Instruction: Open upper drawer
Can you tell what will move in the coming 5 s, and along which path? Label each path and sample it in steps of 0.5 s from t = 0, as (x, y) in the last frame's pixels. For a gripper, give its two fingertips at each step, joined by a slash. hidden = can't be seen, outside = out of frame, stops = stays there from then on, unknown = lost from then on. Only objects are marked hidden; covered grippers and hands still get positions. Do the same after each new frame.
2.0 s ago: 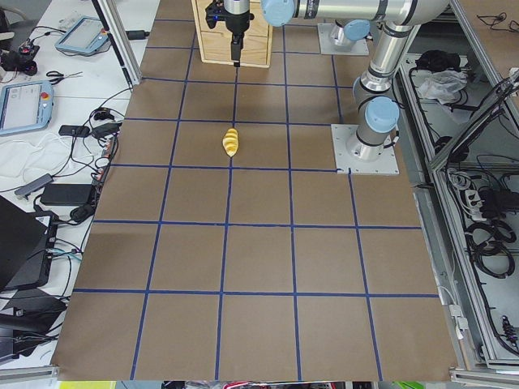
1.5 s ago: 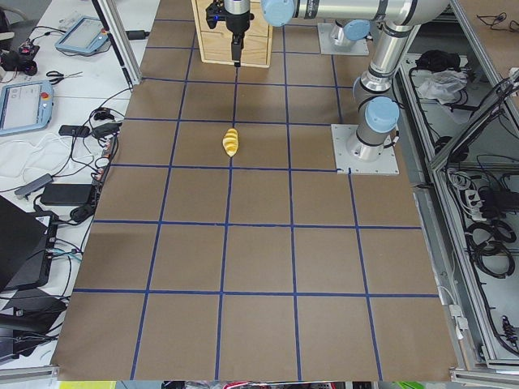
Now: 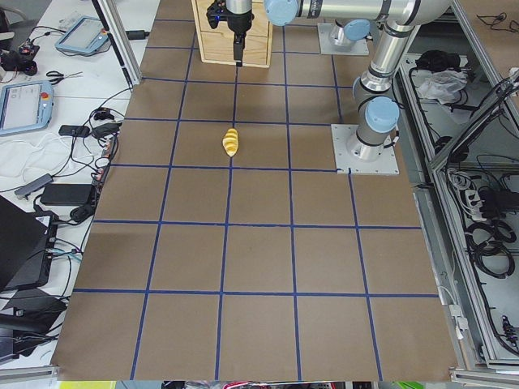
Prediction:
black robot gripper: (239, 66)/(238, 60) (238, 69)/(237, 63) (234, 67)/(234, 60) (230, 63)/(230, 57) (225, 43)/(228, 39) (226, 39)/(230, 35) (228, 37)/(232, 33) (230, 35)/(234, 32) (230, 36)/(234, 33) stops

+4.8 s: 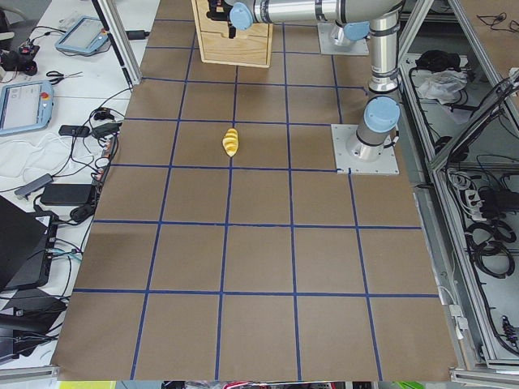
wooden drawer with black handle: (235, 6) (235, 6) (235, 7) (234, 9) (233, 11) (233, 14) (232, 16) (231, 19) (231, 22) (230, 24) (230, 26)
black robot gripper: (230, 38)/(234, 36) (230, 40)/(234, 37) (228, 41)/(231, 38) (226, 42)/(229, 39) (224, 44)/(228, 40) (222, 47)/(226, 43) (220, 50)/(224, 46) (219, 52)/(221, 48) (217, 55)/(220, 51) (216, 56)/(219, 52) (215, 58)/(217, 54)

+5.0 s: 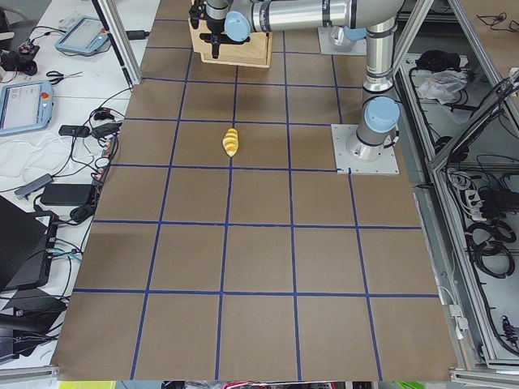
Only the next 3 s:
black robot gripper: (215, 58)/(217, 54) (214, 59)/(216, 54) (214, 61)/(215, 56) (215, 64)/(215, 59) (218, 68)/(217, 62) (227, 72)/(226, 65) (234, 75)/(233, 67)

